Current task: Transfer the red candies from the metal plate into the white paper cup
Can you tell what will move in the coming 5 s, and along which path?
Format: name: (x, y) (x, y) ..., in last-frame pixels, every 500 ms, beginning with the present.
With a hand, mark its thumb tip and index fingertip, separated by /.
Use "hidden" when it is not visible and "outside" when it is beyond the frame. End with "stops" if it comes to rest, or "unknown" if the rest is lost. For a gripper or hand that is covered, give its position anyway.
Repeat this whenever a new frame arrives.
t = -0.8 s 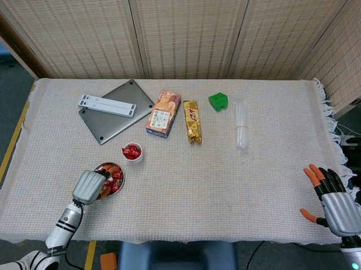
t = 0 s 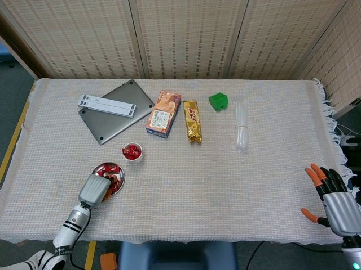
red wrapped candy: (115, 170) (115, 170) (116, 170) (115, 171) (113, 173) (110, 177) (108, 177) (105, 178) hidden hidden hidden
left robot hand: (111, 190)/(116, 178) (109, 189)/(115, 179) (110, 183)/(111, 175) (107, 182)/(109, 173) (102, 183)/(103, 167) (104, 182)/(103, 171) (105, 181)/(106, 173) (110, 175)/(112, 166) (135, 154)/(136, 147) (141, 150)/(143, 139) (137, 149)/(138, 138)

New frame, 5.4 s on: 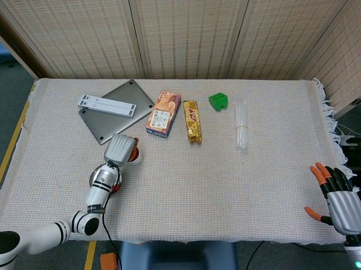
red wrapped candy: hidden (151, 134) (156, 160) (155, 161) (155, 160) hidden hidden hidden hidden (132, 146) (130, 146)
left robot hand: (136, 149)/(137, 139) (136, 150)/(143, 127) (135, 151)/(144, 125) (147, 168)/(160, 145) (157, 167)/(168, 152) (158, 163)/(163, 154) (159, 165)/(164, 159) (159, 165)/(163, 160) (155, 165)/(160, 160) (141, 156)/(144, 149) (137, 153)/(142, 141)

